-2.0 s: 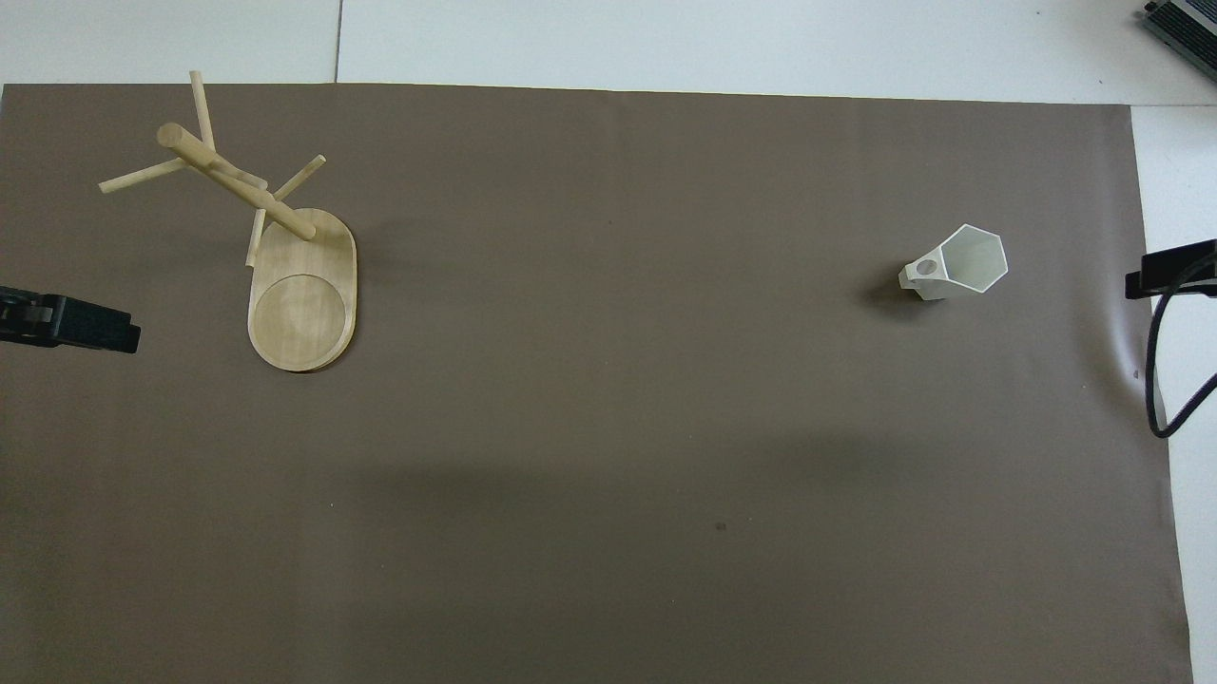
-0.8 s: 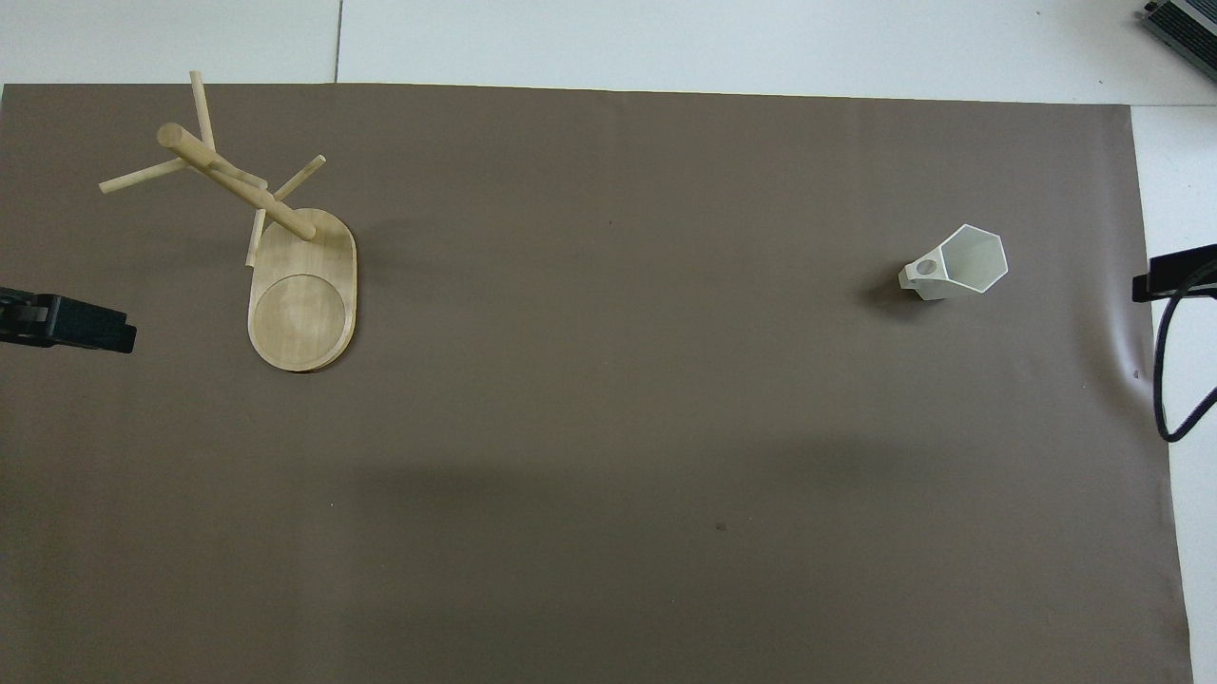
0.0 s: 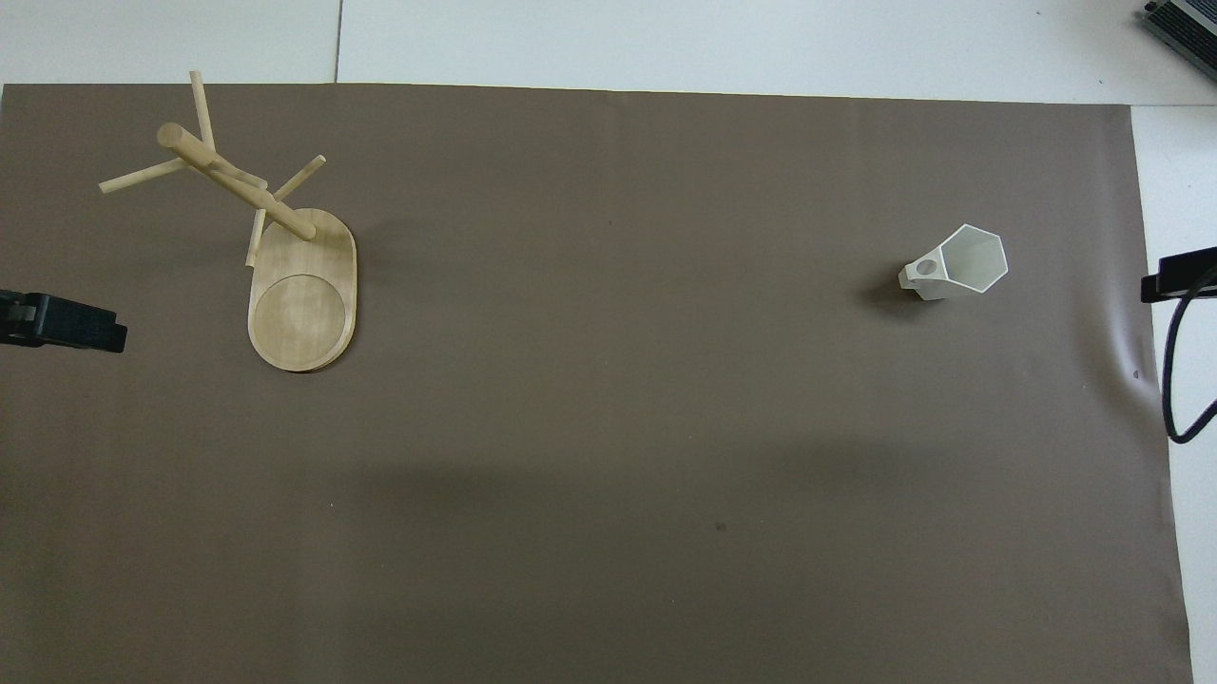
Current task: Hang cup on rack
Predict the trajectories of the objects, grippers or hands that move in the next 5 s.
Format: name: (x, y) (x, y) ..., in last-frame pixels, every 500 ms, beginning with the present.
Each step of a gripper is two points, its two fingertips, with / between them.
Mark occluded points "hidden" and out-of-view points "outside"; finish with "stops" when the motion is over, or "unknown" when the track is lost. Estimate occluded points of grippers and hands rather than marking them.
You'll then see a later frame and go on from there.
robot's left gripper: (113, 339)/(2, 330) (113, 339)/(2, 330) (113, 339)/(2, 330) (113, 339)/(2, 330) (113, 339)/(2, 330) (113, 339)/(2, 330) (113, 339)/(2, 330) (113, 339)/(2, 330) (119, 341)/(7, 332) (149, 349)/(46, 341) (171, 339)/(84, 382)
robot's right gripper: outside/(1152, 290) outside/(1153, 290) outside/(1154, 290) outside/(1153, 290) outside/(1140, 261) (1164, 267)/(1077, 257) (1113, 260)/(1033, 252) (1083, 255)/(1006, 248) (1079, 256)/(1003, 249) (1050, 258)/(977, 252) (1038, 258)/(968, 253)

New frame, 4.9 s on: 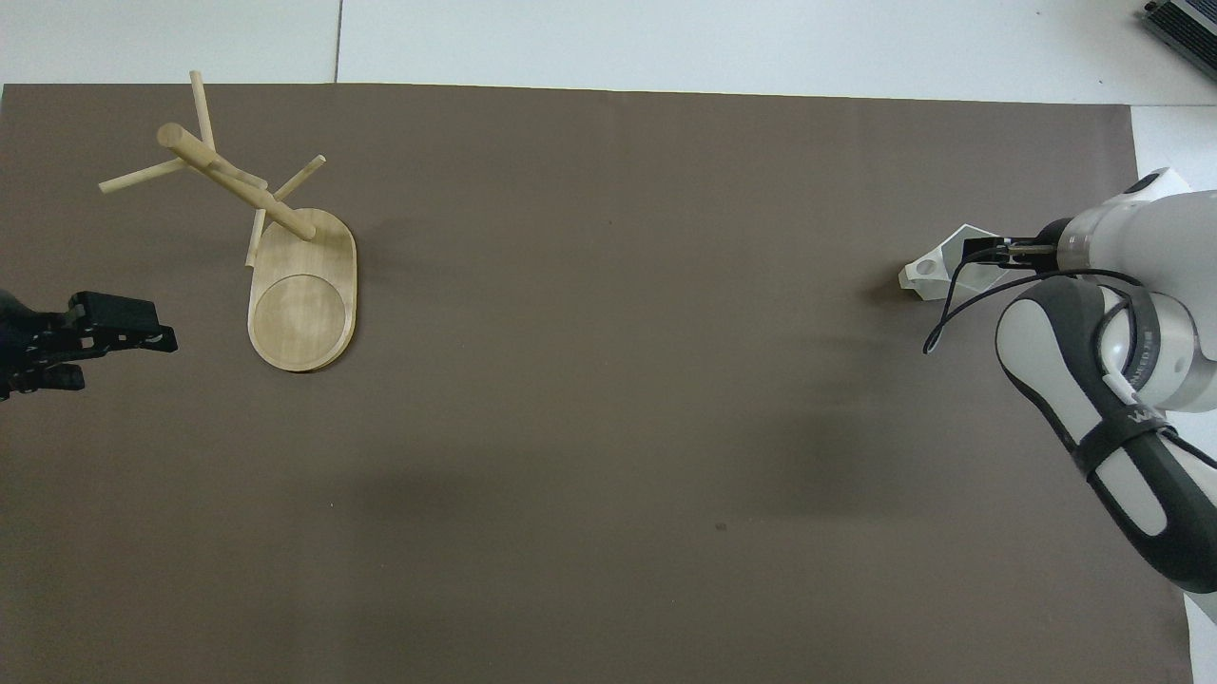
white hexagonal cup: (956, 264) (956, 264) (956, 264) (956, 264) (956, 262) (953, 255) (939, 247) (821, 236) (692, 248) (610, 268) (566, 276)
robot's left gripper: (163, 341)/(72, 375) (202, 365)/(126, 426) (206, 374)/(128, 437) (226, 346)/(185, 439) (261, 306)/(254, 407) (278, 280)/(284, 384) (306, 262)/(319, 365) (367, 249)/(382, 347) (417, 240)/(435, 337) (456, 247)/(473, 335) (490, 252)/(509, 338)
robot's right gripper: (1038, 258)/(968, 253) (1032, 258)/(970, 253) (1015, 257)/(981, 254) (1005, 256)/(988, 255) (998, 255)/(989, 255) (995, 253)/(992, 253) (982, 244)/(979, 244) (863, 230)/(860, 229) (726, 242)/(723, 242) (658, 264)/(655, 264) (620, 275)/(617, 275)

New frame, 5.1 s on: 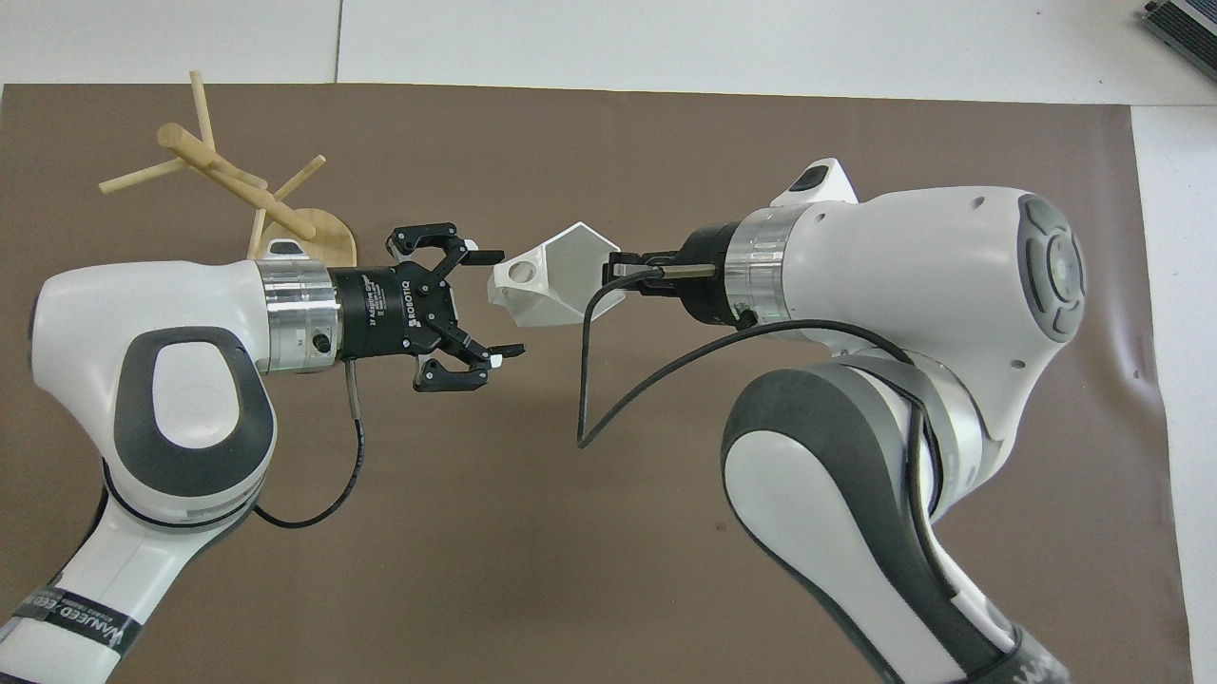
white hexagonal cup: (559, 277) (519, 277) (517, 277) (517, 277) (517, 278) (520, 282) (527, 289) (528, 292) (513, 299) (466, 286) (413, 242)
robot's left gripper: (497, 257)/(517, 342) (498, 267)/(517, 351) (487, 259)/(504, 344) (485, 258)/(503, 343) (495, 264)/(508, 332) (496, 265)/(507, 329) (509, 271)/(519, 336) (509, 273)/(519, 337) (493, 282)/(500, 346) (442, 285)/(455, 343) (385, 257)/(416, 301)
robot's right gripper: (611, 274)/(608, 274) (574, 279)/(571, 278) (572, 279)/(568, 278) (572, 279)/(569, 278) (572, 279)/(569, 279) (572, 279)/(569, 278) (593, 282)/(550, 275) (605, 284)/(543, 273) (619, 283)/(541, 269) (660, 254)/(584, 238) (800, 193)/(732, 169)

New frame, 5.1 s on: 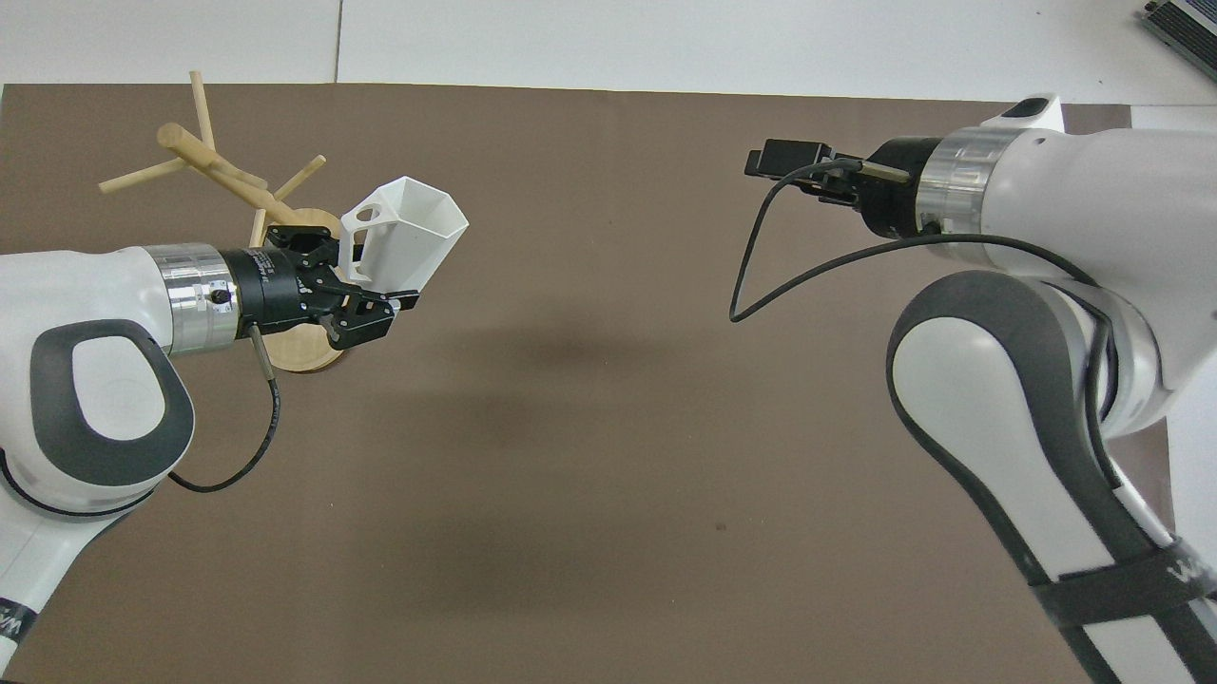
white hexagonal cup: (405, 236) (379, 242) (355, 233) (325, 214) (313, 205) (307, 191) (298, 182) (293, 181) (284, 179) (273, 179) (271, 183)
robot's left gripper: (378, 254)/(411, 295) (356, 265)/(394, 298) (327, 253)/(366, 289) (296, 238)/(338, 273) (287, 229)/(331, 262) (284, 218)/(330, 248) (277, 210)/(325, 236) (275, 210)/(323, 234) (267, 211)/(316, 231) (259, 212)/(308, 231) (243, 211)/(294, 229)
robot's right gripper: (824, 187)/(757, 161) (931, 173)/(866, 146) (1088, 218)/(1009, 208) (1144, 255)/(1063, 243) (1152, 293)/(1066, 286) (1163, 323)/(1075, 316) (1174, 337)/(1084, 331) (1195, 337)/(1099, 334) (1186, 331)/(1087, 331) stops

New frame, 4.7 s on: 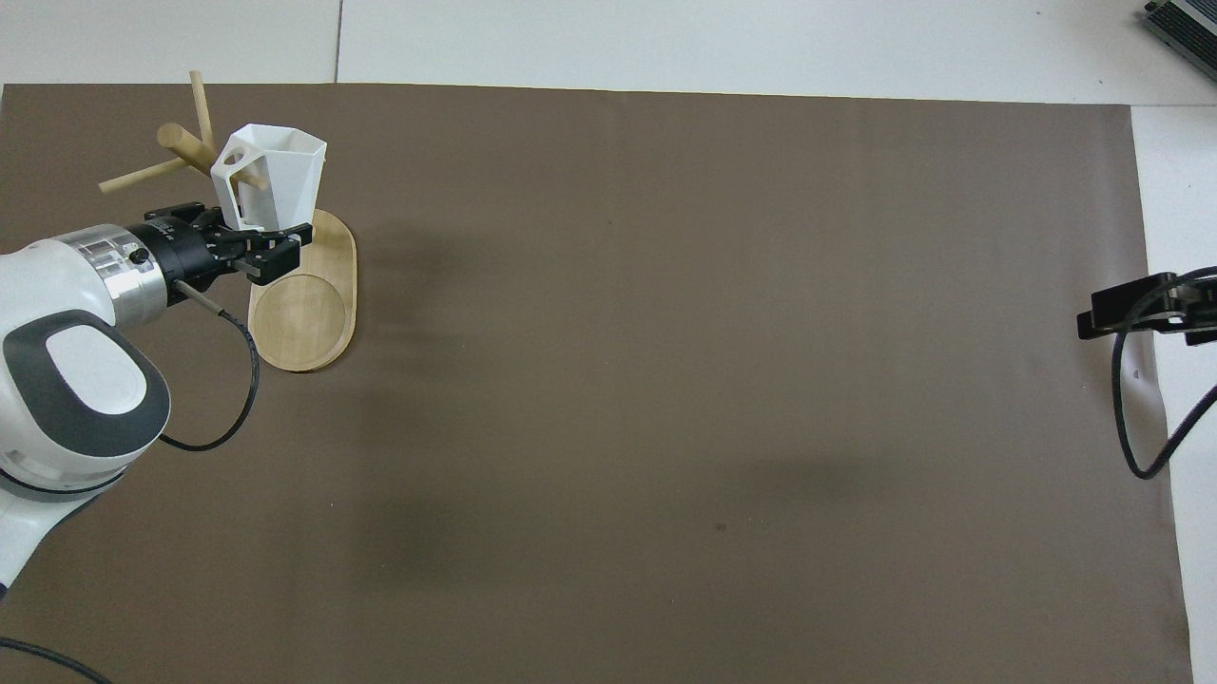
robot's left gripper: (254, 211)/(303, 230) (230, 209)/(297, 233) (235, 215)/(302, 241) (198, 230)/(263, 266) (168, 258)/(232, 308) (162, 277)/(205, 353) (163, 280)/(153, 371) (176, 303)/(110, 362) (148, 333)/(48, 348) (104, 339)/outside (110, 310)/outside
robot's right gripper: (1187, 333)/(1087, 327) (1188, 333)/(1088, 325) (1191, 328)/(1090, 320) (1195, 319)/(1093, 311) (1215, 313)/(1111, 305) outside/(1158, 282) outside/(1160, 283) outside/(1166, 284) outside/(1160, 285) outside/(1149, 286) outside/(1146, 288)

